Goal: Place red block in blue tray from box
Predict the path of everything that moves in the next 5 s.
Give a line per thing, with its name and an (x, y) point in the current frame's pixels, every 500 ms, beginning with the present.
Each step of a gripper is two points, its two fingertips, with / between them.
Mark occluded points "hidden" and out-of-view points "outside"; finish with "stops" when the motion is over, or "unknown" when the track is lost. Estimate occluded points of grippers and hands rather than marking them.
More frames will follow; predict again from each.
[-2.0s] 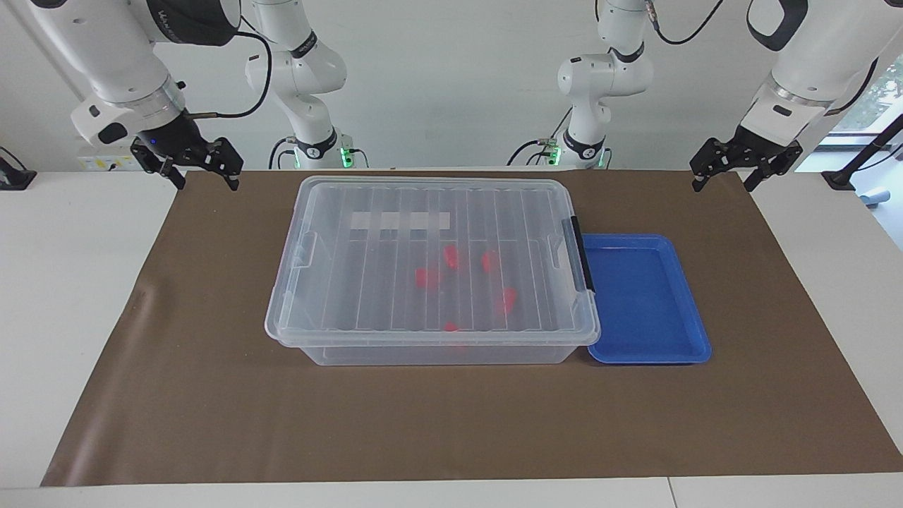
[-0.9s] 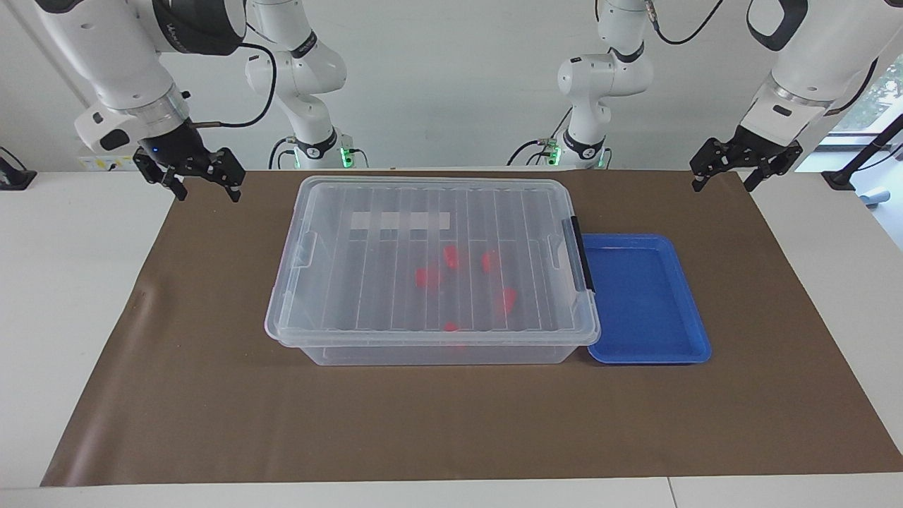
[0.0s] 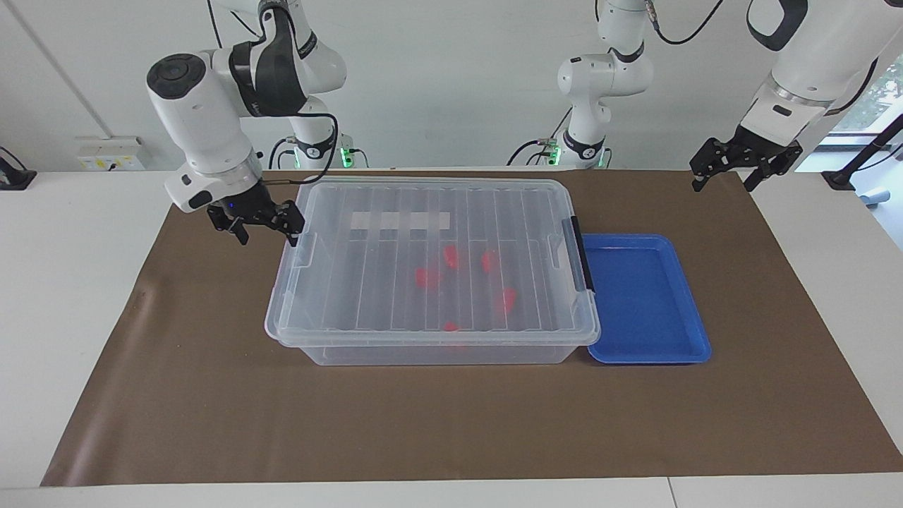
clear plastic lid: (433, 258) (433, 258) (432, 258) (409, 258) (374, 258) (355, 258) (341, 257) stops
robot's left gripper: (702, 186)/(750, 185) (700, 185)/(749, 184) (682, 186)/(731, 187) (646, 191)/(695, 195) (598, 201)/(646, 206) (562, 219)/(608, 224) (526, 250)/(569, 255) (514, 269)/(555, 275) (511, 275)/(551, 281) (506, 278)/(545, 284) (504, 279)/(543, 285)
robot's right gripper: (252, 248)/(297, 250) (257, 252)/(301, 254) (250, 252)/(293, 255) (217, 253)/(261, 254) (192, 253)/(236, 252) (170, 251)/(214, 248) (160, 249)/(205, 246) (159, 249)/(204, 246) (159, 227)/(208, 223) (174, 197)/(225, 195) (173, 200)/(225, 199)

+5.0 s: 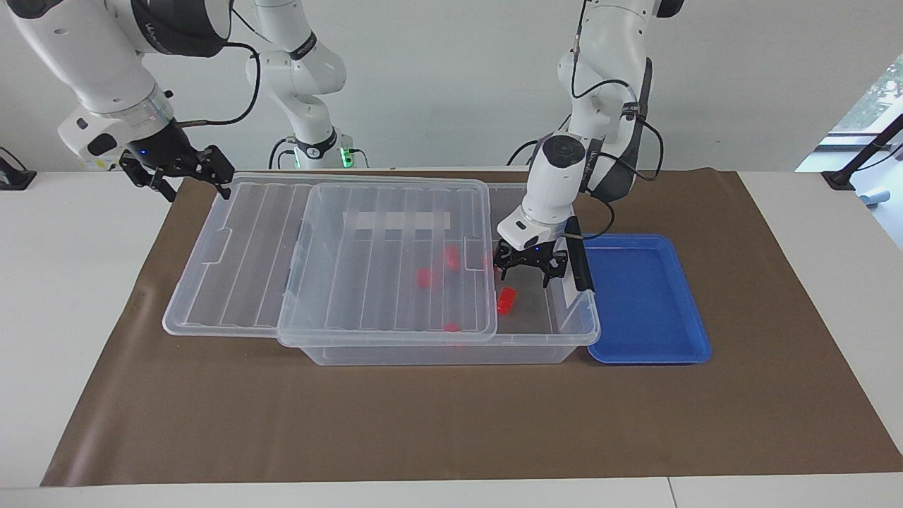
red block: (505, 301) (505, 301) (505, 301) (502, 301) (505, 301) (514, 295) (527, 284) (575, 232) (638, 233) (666, 249) (657, 273)
robot's left gripper: (504, 279)/(542, 285) (493, 284)/(530, 292) (486, 289)/(523, 298) (493, 296)/(508, 299) (502, 295)/(516, 298) (509, 287)/(524, 290) (523, 270)/(539, 272) (566, 225)/(582, 227) (635, 228)/(651, 228) (658, 251)/(673, 251) (644, 276)/(658, 276)
robot's right gripper: (173, 203)/(225, 201) (193, 234)/(240, 235) (176, 247)/(221, 245) (165, 250)/(211, 245) (160, 250)/(206, 244) (160, 250)/(206, 244) (159, 249)/(205, 244) (153, 235)/(201, 229) (161, 213)/(211, 209) (182, 195)/(233, 195) (185, 191)/(236, 191)

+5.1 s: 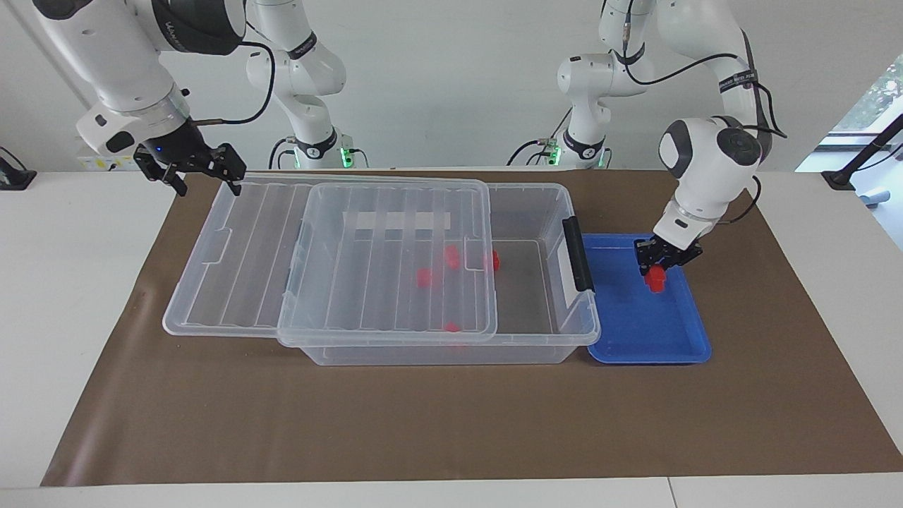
red block: (655, 278) (640, 301) stops
robot's left gripper: (642, 280)/(656, 280) (632, 294)/(645, 294) (624, 296)/(644, 296) (625, 282)/(663, 283) (654, 234)/(699, 236) (688, 197)/(736, 198) (697, 190)/(744, 189) stops
robot's right gripper: (185, 191)/(236, 191) (187, 191)/(238, 190) (187, 191)/(238, 190) (187, 191)/(238, 190) (187, 191)/(238, 190) (172, 209)/(217, 207) (151, 228)/(154, 228) (176, 242)/(177, 242) (185, 247)/(186, 247) (187, 250)/(187, 250) (206, 253)/(206, 253)

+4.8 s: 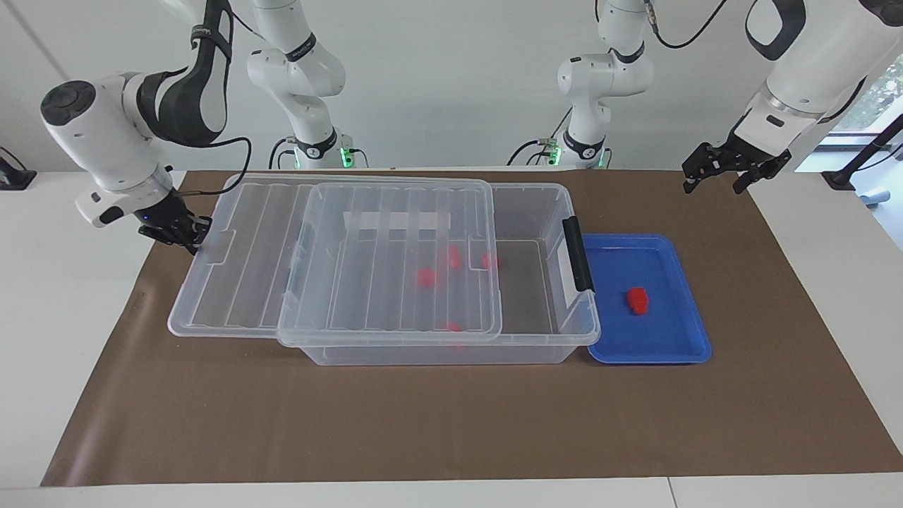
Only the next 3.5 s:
clear plastic lid: (344, 258) (376, 258) (411, 258) (432, 258) stops
robot's right gripper: (196, 252)/(197, 252) (224, 255)/(225, 255) (259, 255)/(260, 255) (281, 254)/(281, 254) (279, 251)/(280, 251) (243, 210)/(261, 213) (207, 187)/(256, 193) (199, 189)/(247, 196)

